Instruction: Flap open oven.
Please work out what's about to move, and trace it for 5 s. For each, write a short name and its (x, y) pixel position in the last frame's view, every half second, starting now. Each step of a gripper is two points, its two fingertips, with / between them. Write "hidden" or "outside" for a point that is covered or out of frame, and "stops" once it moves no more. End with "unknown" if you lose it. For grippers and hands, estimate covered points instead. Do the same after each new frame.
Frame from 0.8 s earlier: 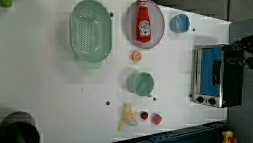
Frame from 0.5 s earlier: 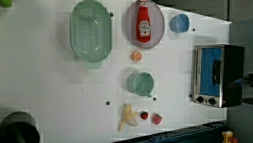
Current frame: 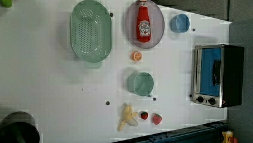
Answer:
blue oven door with black handle: (210, 72) (210, 72) (210, 72) (210, 72) (210, 72) (210, 72) (209, 72) (208, 72) (208, 72) (203, 72) (195, 71)
black robot gripper: outside outside (229, 84)/(231, 87) (227, 77)/(228, 80) (223, 74)/(224, 76) (217, 73)/(218, 76) (214, 73)/(215, 76) (212, 72)/(212, 74) (209, 71)/(210, 73) (201, 70)/(202, 73) (188, 71)/(189, 73)

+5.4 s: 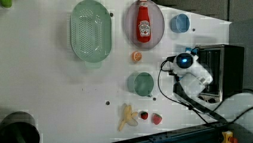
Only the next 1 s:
black robot gripper: (179, 71)/(179, 74) (174, 66)/(175, 70) (175, 57)/(178, 61)

